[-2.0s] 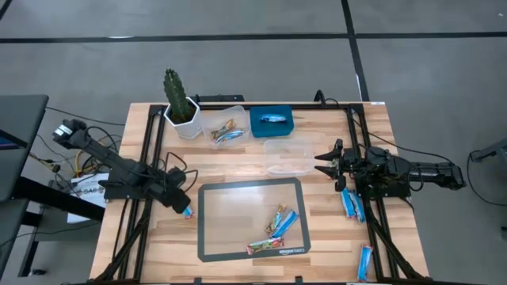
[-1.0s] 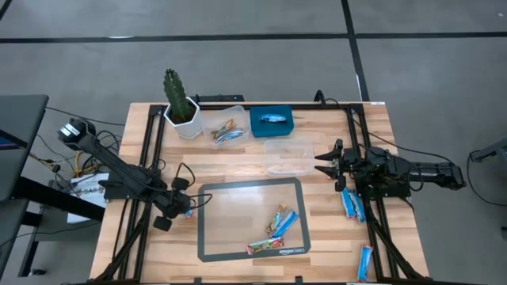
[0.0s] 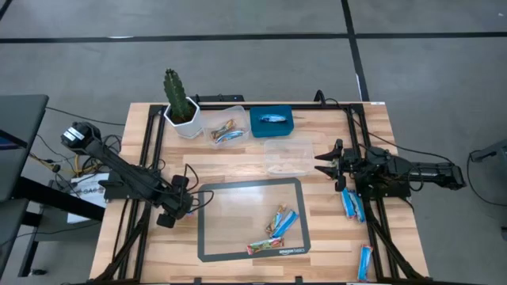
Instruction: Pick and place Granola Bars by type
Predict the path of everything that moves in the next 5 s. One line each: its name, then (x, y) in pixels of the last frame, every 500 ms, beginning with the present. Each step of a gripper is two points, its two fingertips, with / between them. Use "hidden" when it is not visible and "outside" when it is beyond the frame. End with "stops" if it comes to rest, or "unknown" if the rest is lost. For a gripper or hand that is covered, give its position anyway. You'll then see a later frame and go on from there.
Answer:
blue granola bar: (183, 206) hidden hidden (223, 184) (230, 170) (246, 153) (275, 153) (280, 157) (281, 161) (282, 165) (282, 166)
robot's left gripper: (184, 201)/(181, 210) (190, 203)/(188, 210) (190, 210)/(190, 211) (216, 202)/(216, 203) (239, 173)/(239, 174) (252, 155)/(252, 156) (282, 158)/(282, 158) (284, 157)/(284, 158) (280, 150)/(281, 155) (280, 150)/(281, 157) (279, 165)/(279, 172)

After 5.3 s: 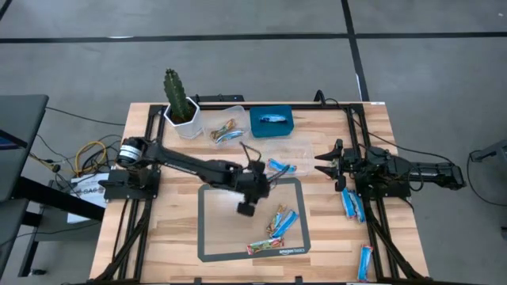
red and green granola bar: (265, 245) (265, 245) (265, 245) (265, 245) (265, 245) (265, 245) (266, 246) (266, 247) (266, 249) (279, 213) (284, 166)
robot's left gripper: (265, 187)/(263, 194) (245, 228)/(242, 235) (244, 239)/(245, 247) (263, 239)/(263, 247) (262, 236)/(262, 247) (261, 240)/(261, 251) (260, 241)/(260, 248) (260, 244)/(260, 245) (261, 250)/(261, 251) (273, 216)/(274, 217) (279, 166)/(279, 167)

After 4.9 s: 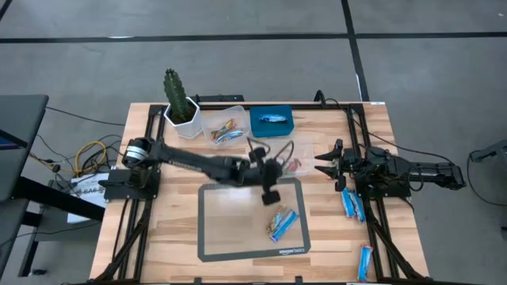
red and green granola bar: (284, 171) (283, 144) (283, 149) (284, 154) stops
robot's left gripper: (279, 174)/(279, 175) (277, 147)/(277, 148) (283, 155)/(283, 156) (280, 155)/(281, 157) (280, 156)/(281, 162) (263, 194)/(261, 200) (264, 222)/(264, 228) (267, 212)/(271, 217) (271, 212)/(277, 222) (271, 213)/(276, 221) (274, 218)/(274, 219)

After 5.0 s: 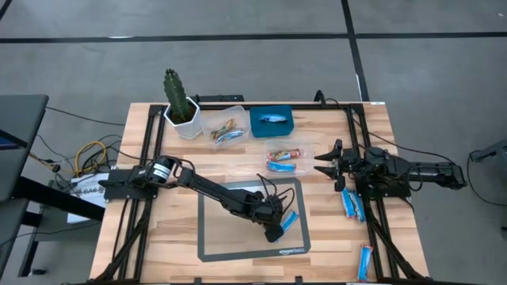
tan and green granola bar: (276, 219) hidden hidden hidden hidden hidden hidden (224, 129) stops
robot's left gripper: (274, 218)/(274, 219) (272, 218)/(272, 218) (255, 193)/(255, 193) (237, 170)/(237, 170) (220, 139)/(221, 140) (212, 118)/(213, 118) (219, 118)/(220, 119) (227, 122)/(227, 123) (226, 122)/(229, 126) (233, 146)/(236, 151) (236, 192)/(236, 198)

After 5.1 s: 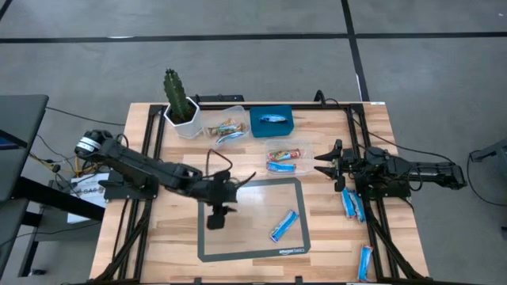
robot's left gripper: (237, 201)/(236, 207) (214, 199)/(212, 205) (203, 189)/(202, 194) (201, 180)/(199, 186) (197, 170)/(196, 176) stops
robot's right gripper: (314, 167)/(314, 159) (314, 167)/(314, 159) (314, 167)/(314, 159) (314, 167)/(314, 159) (314, 167)/(314, 159) (314, 167)/(314, 159) (314, 167)/(314, 159) (314, 167)/(314, 159) (315, 162)/(314, 157) (309, 178)/(310, 171) (299, 215)/(294, 206)

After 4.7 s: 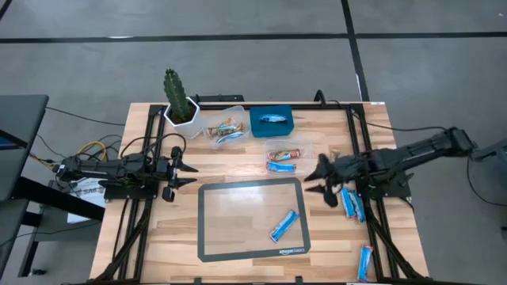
blue granola bar: (284, 226) (284, 226) (284, 226) (284, 226) (284, 226) (284, 226) (283, 226) (281, 227) (267, 205) (264, 152) (271, 103)
robot's right gripper: (305, 191)/(304, 182) (296, 223)/(290, 214) (290, 221)/(283, 210) (292, 225)/(284, 214) (293, 225)/(287, 216) (290, 223)/(287, 219) (288, 223)/(285, 219) (286, 222)/(284, 219) (271, 209)/(269, 206) (263, 144)/(264, 141) (280, 101)/(282, 99)

